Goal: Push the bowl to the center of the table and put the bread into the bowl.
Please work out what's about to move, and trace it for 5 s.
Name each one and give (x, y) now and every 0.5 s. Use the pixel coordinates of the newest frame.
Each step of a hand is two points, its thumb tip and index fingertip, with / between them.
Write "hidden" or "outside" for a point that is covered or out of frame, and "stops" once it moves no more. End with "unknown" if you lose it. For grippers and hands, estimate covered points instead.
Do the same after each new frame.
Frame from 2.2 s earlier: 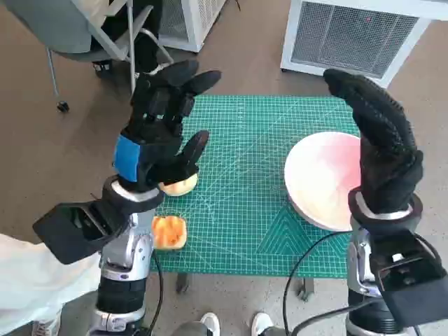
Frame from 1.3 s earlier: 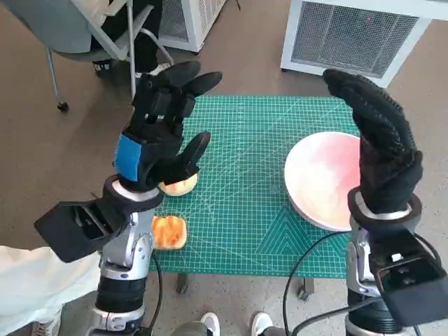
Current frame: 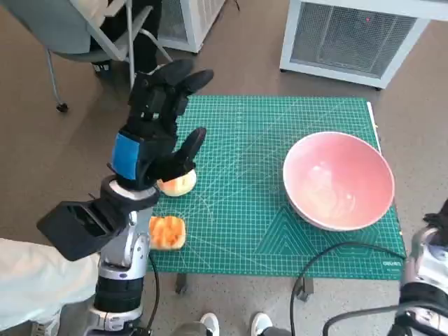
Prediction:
pink bowl: (339, 181) (339, 181) (339, 181) (318, 174) (297, 167) (279, 165) (272, 164) stops
left robot hand: (203, 129)/(211, 73) (198, 130)/(206, 73) (193, 131)/(199, 74) (187, 132)/(193, 76) (183, 134)/(186, 78) (178, 137)/(180, 81) (169, 155)/(171, 99) (150, 194)/(157, 138) (136, 228)/(163, 181) (142, 245)/(172, 202) (144, 246)/(174, 206)
right robot hand: outside outside (427, 163)/(398, 153) (404, 148)/(375, 140) (381, 133)/(354, 127) (365, 122)/(337, 117) (369, 104)/(339, 98) (402, 85)/(355, 59) (395, 119)/(323, 71) (372, 115)/(306, 85) (370, 115)/(304, 85)

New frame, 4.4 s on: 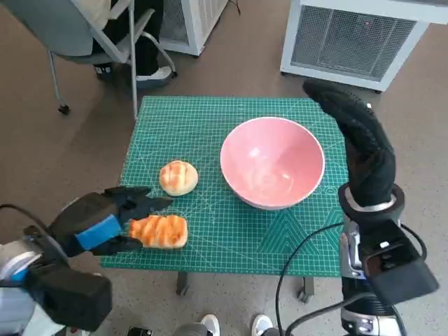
rectangular bread loaf: (157, 232) (157, 231) (158, 230) (164, 207) (170, 178) (177, 149) (217, 145) (258, 140) (276, 148) (260, 164) (274, 174)
left robot hand: (141, 244)/(171, 201) (143, 246)/(174, 205) (145, 247)/(176, 210) (152, 227)/(179, 195) (161, 201)/(183, 175) (169, 176)/(186, 155) (210, 167)/(228, 147) (251, 157)/(271, 140) (272, 159)/(295, 141) (253, 157)/(291, 120) (217, 142)/(252, 90)
right robot hand: (372, 116)/(306, 85) (371, 115)/(305, 85) (369, 114)/(303, 85) (370, 114)/(305, 85) (372, 115)/(308, 86) (374, 115)/(310, 86) (382, 119)/(319, 88) (390, 123)/(328, 90) (397, 127)/(335, 91) (402, 126)/(339, 89) (410, 126)/(346, 89)

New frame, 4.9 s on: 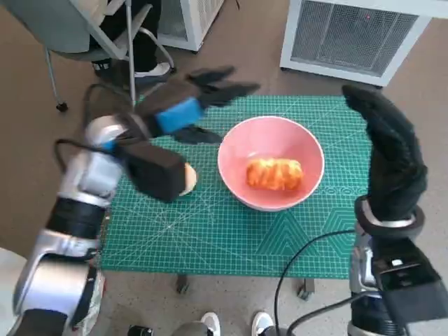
round bread bun: (178, 178) (178, 178) (178, 178) (179, 177) (181, 176) (183, 176) (190, 143) (197, 110) (235, 111) (260, 150) (265, 169)
left robot hand: (221, 139)/(258, 87) (200, 150)/(232, 102) (179, 162)/(205, 117) (175, 170)/(199, 130) (176, 177)/(198, 143) (176, 185)/(196, 155) (183, 156)/(203, 122) (190, 126)/(210, 89) (227, 129)/(247, 92) (248, 164)/(275, 135) (255, 161)/(279, 118)
right robot hand: (410, 126)/(345, 89) (413, 128)/(348, 90) (417, 129)/(350, 90) (417, 130)/(350, 91) (417, 130)/(349, 92) (417, 130)/(348, 93) (417, 131)/(348, 93) (416, 131)/(347, 94) (414, 132)/(346, 96) (417, 131)/(348, 94) (427, 125)/(359, 87)

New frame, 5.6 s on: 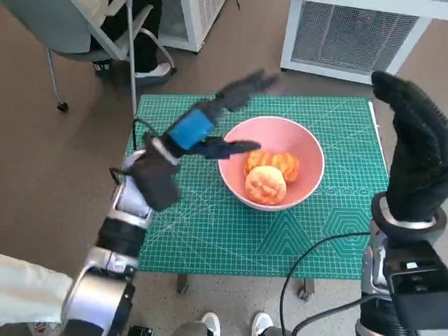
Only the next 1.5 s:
left robot hand: (259, 146)/(277, 79) (249, 141)/(260, 72) (239, 137)/(243, 66) (229, 132)/(227, 59)
right robot hand: (441, 116)/(374, 76) (438, 103)/(368, 64) (434, 91)/(362, 53) (431, 78)/(356, 42)

